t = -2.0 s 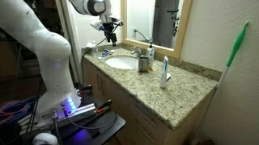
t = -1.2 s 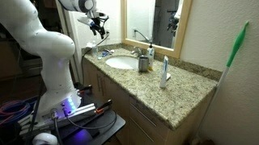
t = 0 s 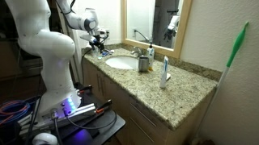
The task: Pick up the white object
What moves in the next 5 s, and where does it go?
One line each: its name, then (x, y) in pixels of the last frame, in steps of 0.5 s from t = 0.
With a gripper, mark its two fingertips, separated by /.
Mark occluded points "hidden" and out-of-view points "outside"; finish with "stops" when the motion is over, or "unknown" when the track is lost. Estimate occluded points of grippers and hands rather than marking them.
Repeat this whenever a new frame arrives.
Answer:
gripper: (101, 53)/(94, 50) (102, 54)/(94, 51) (100, 54)/(93, 51) (100, 55)/(92, 52) (100, 55)/(92, 53) (99, 49)/(91, 46) (99, 43)/(91, 40) (103, 54)/(97, 51) (102, 57)/(95, 54) (101, 58)/(95, 55) (103, 59)/(97, 56)

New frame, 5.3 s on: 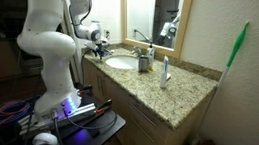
gripper: (101, 59)/(96, 56) (99, 58)/(97, 57) (98, 57)/(98, 57) (100, 56)/(96, 55) (101, 57)/(95, 54) (100, 57)/(94, 54) (100, 57)/(94, 54) (100, 56)/(94, 53) (102, 53)/(95, 50) (100, 58)/(94, 55) (100, 59)/(95, 56)

